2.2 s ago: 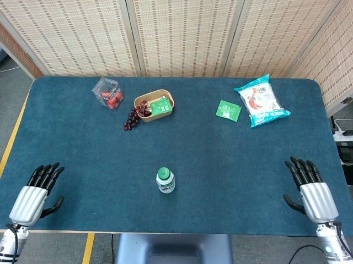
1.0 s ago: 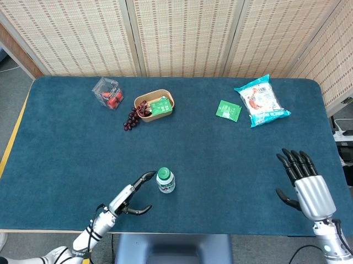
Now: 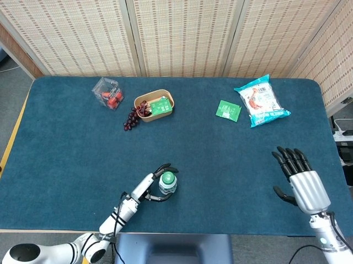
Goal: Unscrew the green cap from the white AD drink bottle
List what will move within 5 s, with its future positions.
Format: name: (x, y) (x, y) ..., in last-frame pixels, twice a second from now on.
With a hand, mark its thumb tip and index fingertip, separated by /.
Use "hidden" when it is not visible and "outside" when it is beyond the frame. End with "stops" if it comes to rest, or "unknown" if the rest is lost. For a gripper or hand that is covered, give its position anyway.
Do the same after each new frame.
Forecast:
green bottle cap: (168, 178) (175, 179) (177, 175) (174, 171) (172, 170) stops
left robot hand: (172, 194)/(178, 171) (175, 193)/(176, 172) (176, 191)/(176, 170) (176, 188)/(173, 168) stops
right robot hand: (274, 186)/(272, 152) (240, 188)/(227, 158) (214, 191)/(194, 167) (204, 191)/(183, 167) (195, 189)/(178, 166) (185, 186)/(172, 165) (190, 185)/(170, 158) (187, 188)/(168, 162) (183, 191)/(164, 166) (186, 190)/(168, 165) (193, 187)/(175, 163)

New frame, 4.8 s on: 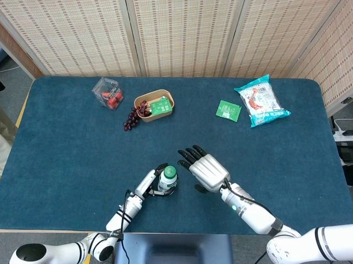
green bottle cap: (170, 172) (174, 174) (173, 178) stops
right robot hand: (195, 186)/(178, 162) (190, 189)/(172, 164) (187, 195)/(166, 171) (183, 203)/(162, 181) (190, 191)/(170, 167) (191, 196)/(171, 172) (187, 200)/(167, 177) (191, 192)/(171, 167) (188, 197)/(166, 173) (183, 192)/(164, 168) (180, 188)/(166, 167)

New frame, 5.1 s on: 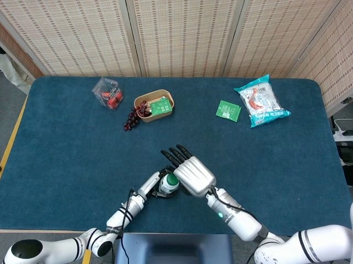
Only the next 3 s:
white AD drink bottle: (169, 184) (168, 184) (161, 184) (154, 183) (153, 183) (155, 182) (162, 178)
green bottle cap: (173, 179) (173, 179) (199, 163) (221, 173) (220, 178) stops
left robot hand: (176, 192)/(173, 172) (176, 193)/(173, 172) (164, 195)/(170, 175) (153, 194)/(159, 173) (145, 189)/(152, 165) (146, 187)/(155, 157) (149, 183)/(159, 156)
right robot hand: (180, 187)/(167, 167) (178, 185)/(166, 166) (201, 170)/(195, 155) (223, 179)/(217, 166) (222, 185)/(214, 169) (223, 187)/(207, 160) (224, 185)/(209, 158)

